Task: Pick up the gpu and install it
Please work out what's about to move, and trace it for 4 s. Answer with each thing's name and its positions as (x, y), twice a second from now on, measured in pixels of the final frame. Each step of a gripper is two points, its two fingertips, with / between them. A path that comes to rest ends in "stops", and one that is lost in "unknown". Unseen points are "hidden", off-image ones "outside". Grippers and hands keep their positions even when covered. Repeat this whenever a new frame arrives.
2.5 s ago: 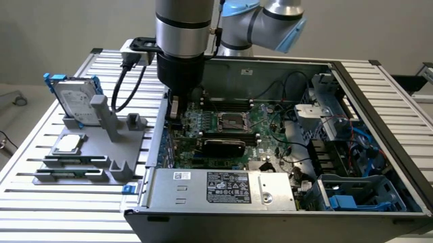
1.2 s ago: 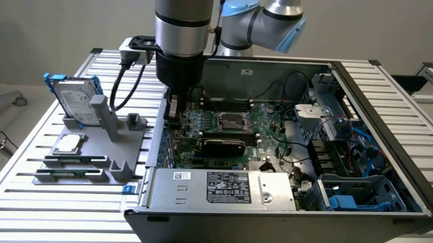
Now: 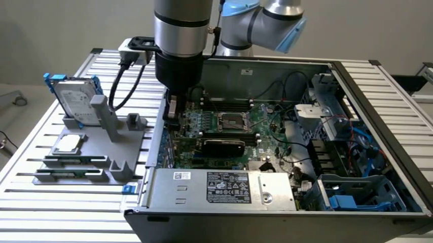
gripper: (175, 129)/(175, 129) (175, 129)/(175, 129) (178, 127)/(178, 127) (185, 127)/(185, 127) (195, 127)/(195, 127) (205, 127)/(205, 127) (215, 127)/(215, 127) stops

